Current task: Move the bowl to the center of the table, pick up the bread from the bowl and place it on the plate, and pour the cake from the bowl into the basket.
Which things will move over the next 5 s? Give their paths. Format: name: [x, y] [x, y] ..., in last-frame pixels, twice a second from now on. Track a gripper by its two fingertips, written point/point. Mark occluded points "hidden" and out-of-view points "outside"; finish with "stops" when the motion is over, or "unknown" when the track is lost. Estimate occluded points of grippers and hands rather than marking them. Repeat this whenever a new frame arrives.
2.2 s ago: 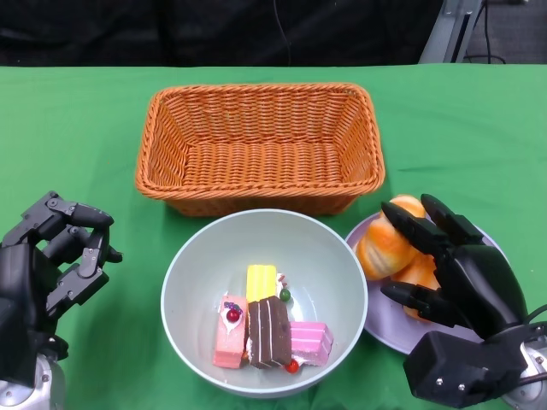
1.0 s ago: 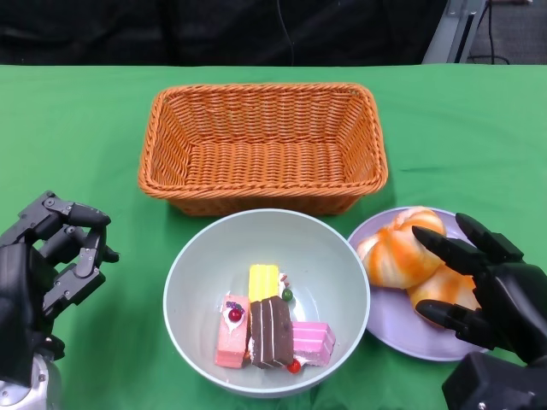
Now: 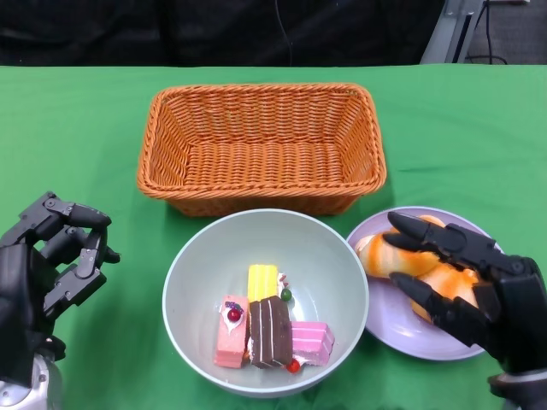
salmon-pink cake with berries: [232, 331] [232, 331] [232, 331] [232, 331] [232, 331] [232, 331] [232, 331] [232, 331] [232, 331] [233, 330] [233, 320]
left gripper: [103, 229]/[110, 221] [115, 231]/[124, 225] [144, 319]/[172, 237] [149, 374]/[207, 288] [184, 365]/[236, 323] [186, 382]/[236, 358] [192, 389]/[243, 365] [197, 396]/[250, 372] [211, 403]/[265, 377] [230, 405]/[280, 379] [230, 393]/[268, 376]
right gripper: [391, 276]/[389, 215] [407, 273]/[425, 233] [425, 278]/[453, 229] [420, 275]/[451, 223] [412, 278]/[441, 223] [408, 281]/[438, 225] stops

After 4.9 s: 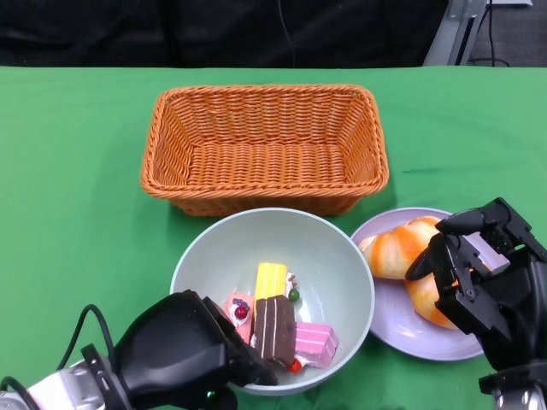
pale blue-green bowl: [272, 302] [266, 287] [251, 277] [246, 266] [252, 238] [263, 208] [279, 161] [299, 109] [312, 79] [304, 79] [306, 75]
salmon-pink cake with berries: [237, 326] [220, 295] [216, 287] [211, 278] [221, 257] [232, 234] [248, 192] [265, 152] hidden hidden hidden
yellow cake slice: [272, 290] [276, 278] [262, 272] [259, 263] [275, 234] [288, 207] [304, 164] [319, 124] hidden hidden hidden
chocolate cake slice: [274, 331] [258, 316] [241, 306] [236, 296] [247, 269] [260, 234] [278, 186] [296, 140] hidden hidden hidden
bright pink striped cake slice: [310, 344] [291, 337] [272, 328] [267, 317] [278, 288] hidden hidden hidden hidden hidden hidden
left gripper: [235, 400]/[276, 381] [208, 365]/[236, 358] [188, 345]/[211, 336] [182, 336]/[205, 324] [191, 321]/[204, 304] [207, 295]/[211, 263] [228, 243]/[229, 202] [255, 189]/[253, 139] [285, 150]/[275, 89] [305, 133]/[281, 72] [303, 116]/[274, 63]
right gripper: [407, 278]/[436, 225] [406, 277]/[436, 225] [409, 278]/[439, 225] [414, 278]/[441, 225] [416, 278]/[443, 224] [412, 284]/[439, 231] [409, 289]/[433, 238] [402, 295]/[424, 243] stops

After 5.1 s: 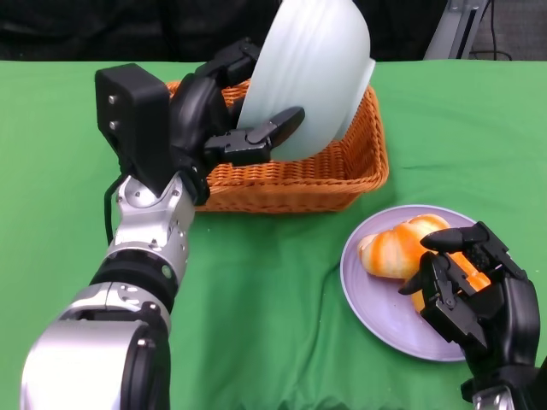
pale blue-green bowl: [306, 74] [295, 51] [281, 41] [280, 37] [279, 35] [276, 36] [282, 32] [280, 20] [264, 22] [275, 92] [228, 131]
left gripper: [303, 112]/[272, 61] [291, 62]/[253, 34] [276, 27]/[236, 23] [260, 8]/[228, 21] [248, 0]/[222, 21] [241, 0]/[219, 21] [252, 0]/[224, 15] [264, 5]/[230, 6] [254, 54]/[232, 24] [226, 165]/[233, 112] [186, 219]/[205, 196]
right gripper: [399, 291]/[421, 242] [397, 294]/[417, 245] [397, 294]/[416, 245] [396, 294]/[416, 245] [395, 293]/[416, 244] [395, 290]/[416, 241] [394, 285]/[416, 237] [394, 280]/[416, 232] stops

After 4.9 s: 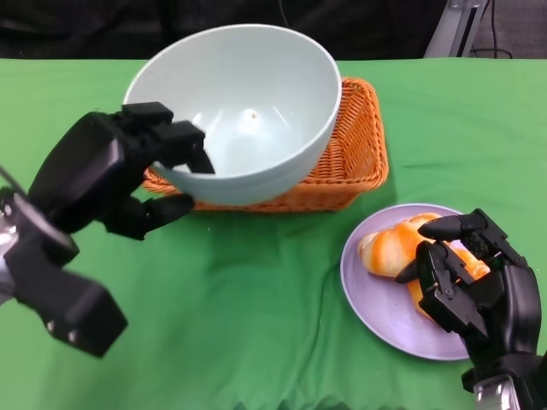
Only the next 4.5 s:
pale blue-green bowl: [232, 114] [215, 177] [207, 219] [205, 247] [204, 274] [209, 289] [219, 296] [225, 301] stops
left gripper: [193, 202]/[213, 173] [167, 268]/[185, 260] [158, 310]/[179, 301] [161, 337]/[189, 309] [164, 363]/[198, 318] [173, 339]/[204, 296] [187, 283]/[207, 255] [190, 261]/[203, 249] [198, 293]/[210, 291] [210, 314]/[222, 314]
right gripper: [397, 279]/[419, 231] [400, 282]/[422, 232] [400, 284]/[423, 233] [399, 284]/[423, 233] [399, 284]/[422, 234] [394, 289]/[416, 239] [386, 297]/[406, 247] [376, 313]/[392, 264] [363, 328]/[373, 283] [356, 332]/[361, 290]

